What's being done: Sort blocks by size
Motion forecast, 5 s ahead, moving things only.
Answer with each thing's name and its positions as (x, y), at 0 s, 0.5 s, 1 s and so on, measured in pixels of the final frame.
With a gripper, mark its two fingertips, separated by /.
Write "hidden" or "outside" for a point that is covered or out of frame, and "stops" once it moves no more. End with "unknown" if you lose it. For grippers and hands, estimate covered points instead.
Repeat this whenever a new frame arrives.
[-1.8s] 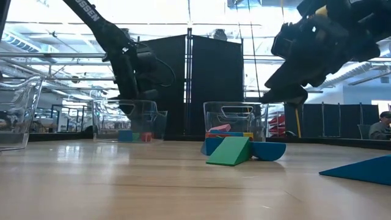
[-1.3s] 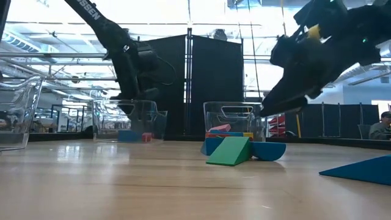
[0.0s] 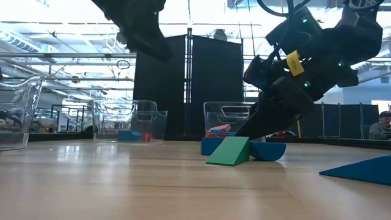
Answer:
small red block: hidden hidden (236, 147) (223, 147) (234, 146) (239, 106) (234, 77) (227, 54) (228, 55) (204, 59) (166, 70)
blue triangular block: (213, 147) (212, 147) (211, 147) (203, 146) stops
robot's left gripper: (168, 61)/(172, 55) (179, 61)/(184, 54) (189, 72)/(194, 65) (192, 67)/(198, 60) (192, 67)/(197, 61) (221, 68)/(216, 76) (227, 59)/(220, 72) (231, 49)/(226, 60) (232, 55)/(230, 61) (207, 64)/(207, 68) (168, 62)/(169, 64)
robot's right gripper: (234, 142)/(232, 143) (232, 141)/(232, 143) (239, 144)/(236, 150) (231, 154)/(231, 157) (237, 149)/(236, 151) (237, 100)/(233, 109) (232, 60)/(224, 76) (223, 50)/(217, 66) (223, 49)/(217, 66) (221, 59)/(217, 81) (228, 77)/(225, 95)

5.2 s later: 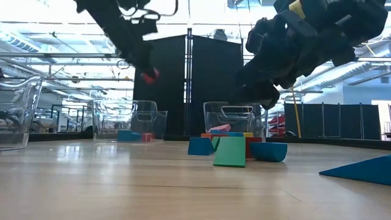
small red block: (150, 75) (139, 100) (135, 117) (136, 126) (138, 133) stops
blue half-round block: (268, 152) (268, 152) (268, 152) (268, 152) (268, 152) (270, 151) (274, 153) (278, 153) (278, 153) (274, 153) (273, 144)
robot's left gripper: (152, 75)/(154, 76) (140, 98)/(143, 98) (136, 118)/(139, 117) (135, 124)/(138, 123) (132, 117)/(138, 117) (150, 76)/(154, 74) (178, 46)/(179, 40) (197, 76)/(201, 73) (208, 88)/(213, 85) (211, 110)/(215, 109) (212, 111)/(214, 111)
robot's right gripper: (231, 83)/(228, 100) (231, 83)/(228, 101) (232, 84)/(229, 101) (235, 90)/(231, 106) (242, 102)/(238, 116) (259, 142)/(250, 142) (299, 132)/(268, 139) (292, 130)/(264, 136) (296, 134)/(270, 138) (283, 166)/(260, 163) (280, 166)/(267, 165)

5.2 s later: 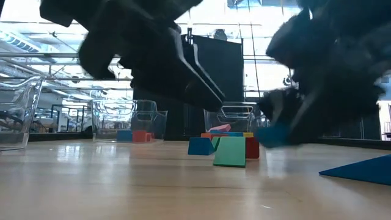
blue half-round block: (274, 135) (250, 82) (241, 65) (231, 59) (220, 53) (209, 46) (171, 56) (151, 74) (135, 92) (126, 110) (123, 128)
robot's left gripper: (223, 98)/(219, 104) (238, 72)/(228, 86) (246, 58)/(237, 73) (250, 48)/(246, 57) (247, 48)/(246, 52) (210, 38)/(210, 40) (170, 52)/(171, 53) (153, 72)/(156, 72) (135, 95)/(138, 94) (125, 117)/(128, 116) (123, 120)/(129, 120)
robot's right gripper: (281, 143)/(265, 146) (255, 82)/(240, 95) (239, 62)/(227, 79) (237, 48)/(225, 67) (238, 47)/(223, 70) (246, 64)/(228, 92) (252, 76)/(233, 103) (255, 80)/(236, 106) (258, 84)/(238, 109) (262, 91)/(242, 115) (252, 96)/(236, 117)

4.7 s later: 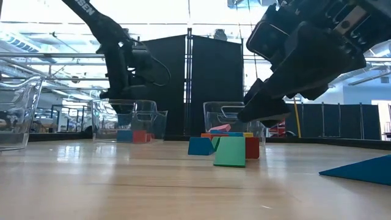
blue half-round block: (125, 117) (122, 136) stops
robot's left gripper: (124, 121)/(128, 121) (122, 118)/(129, 118) (132, 80)/(139, 78) (140, 63)/(145, 59) (158, 69)/(163, 65) (173, 92)/(178, 91) (183, 95)/(187, 92) (186, 91)/(191, 87) (187, 91)/(191, 87) (194, 80)/(198, 79) (205, 48)/(208, 49)
robot's right gripper: (261, 93)/(241, 116) (251, 96)/(236, 117) (290, 132)/(279, 137) (355, 158)/(338, 155) outside/(381, 150) outside outside outside outside outside (302, 49)/(291, 57)

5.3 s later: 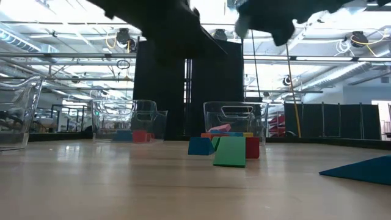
grey block: (243, 26) (235, 20) (227, 13) (226, 8) (234, 4) (238, 2) (236, 2) (234, 2) hidden hidden hidden
robot's left gripper: (216, 40)/(224, 52) (212, 31)/(226, 41) outside/(229, 6) outside outside outside outside outside outside outside outside
robot's right gripper: (241, 14)/(239, 25) (209, 12)/(211, 25) (209, 9)/(211, 24) outside/(228, 5) outside/(229, 3) outside outside outside outside/(234, 6) outside/(246, 10) (251, 24)/(248, 42)

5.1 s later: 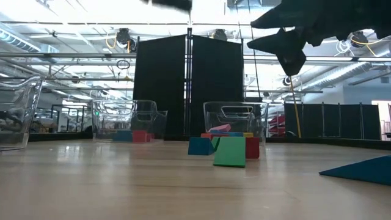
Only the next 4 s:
small green triangular block: (219, 145) (219, 145) (219, 145) (219, 145) (219, 145) (219, 145) (219, 145) (232, 143) (252, 146)
grey block: hidden hidden (139, 103) (138, 109) (138, 114) hidden hidden hidden hidden
robot's left gripper: (188, 7)/(190, 6) (163, 73)/(165, 73) (144, 102)/(147, 101) (136, 119)/(140, 118) (135, 119)/(142, 118) (150, 91)/(158, 89) (157, 66)/(164, 64) (154, 58)/(161, 57) (155, 50)/(162, 47)
robot's right gripper: (251, 27)/(249, 44) (254, 61)/(251, 72) (250, 111)/(248, 114) (241, 121)/(240, 122) (234, 119)/(235, 120) (228, 125)/(232, 122) (207, 135)/(213, 133) (215, 147)/(221, 145) (251, 130)/(246, 128)

